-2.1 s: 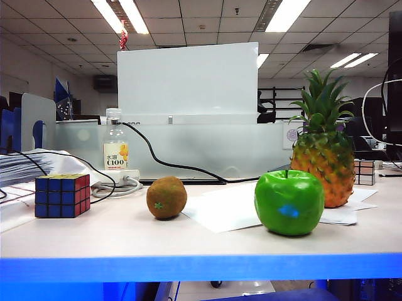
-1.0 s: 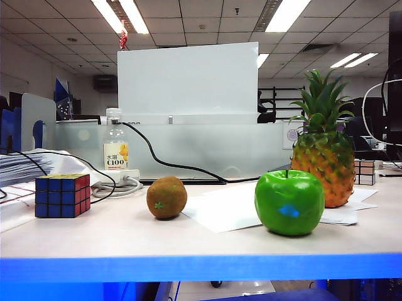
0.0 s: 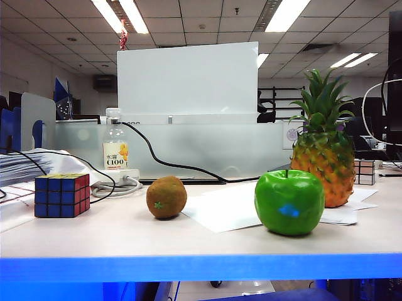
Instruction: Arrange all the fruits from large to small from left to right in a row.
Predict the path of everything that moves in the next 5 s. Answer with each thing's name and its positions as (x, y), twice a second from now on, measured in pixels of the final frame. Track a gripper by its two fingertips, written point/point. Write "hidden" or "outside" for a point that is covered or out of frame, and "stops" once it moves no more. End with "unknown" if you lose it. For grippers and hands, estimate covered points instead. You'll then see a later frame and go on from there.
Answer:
brown kiwi: (166, 198) (166, 198) (166, 198) (166, 197) (164, 197) (158, 199) (150, 189) (172, 127) (278, 92) (382, 123) (389, 170)
robot's right gripper: outside (240, 18)/(274, 46) (164, 120)/(201, 126) (141, 170)/(179, 163) (146, 207)/(184, 193) (135, 197)/(177, 187) (136, 193)/(164, 187) (135, 112)/(164, 115) (283, 38)/(315, 33) (363, 108)/outside (369, 160)/outside

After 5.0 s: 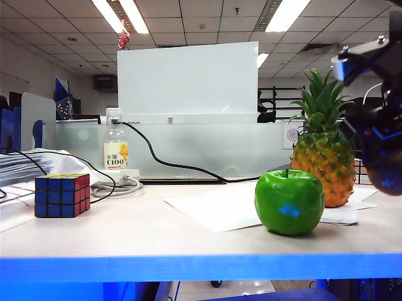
brown kiwi: (389, 172) (392, 196) (391, 212) (387, 210) (386, 207) (385, 204) (383, 204) stops
pineapple: (322, 148) (322, 148) (322, 148) (322, 148) (322, 148) (322, 148) (322, 148) (322, 148) (322, 148) (325, 145) (297, 116)
robot's right gripper: (369, 161)/outside (369, 186)/outside (369, 204)/outside (364, 201)/outside (354, 198)/outside (339, 170)/(399, 156) (328, 118)/(385, 104) (329, 79)/(382, 67) (311, 93)/(359, 84) (312, 95)/(336, 90) (298, 39)/(301, 39)

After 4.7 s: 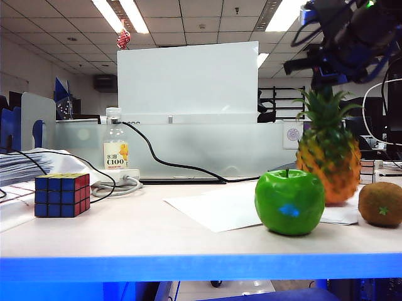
pineapple: (327, 144) (276, 96) (206, 98) (153, 120) (154, 141) (157, 154) (163, 154) stops
robot's right gripper: (316, 86)/(319, 86) (287, 24)/(290, 24) (194, 17)/(197, 18) (136, 43)/(139, 44) (129, 70)/(132, 71) (111, 66)/(147, 70) outside outside outside outside outside

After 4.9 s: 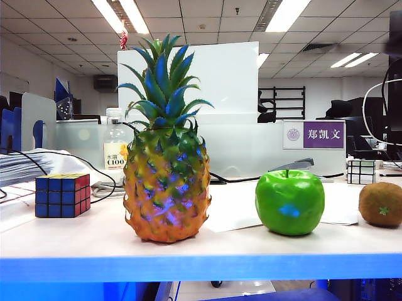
robot's right gripper: (394, 48)/(395, 48) outside outside outside outside outside outside stops

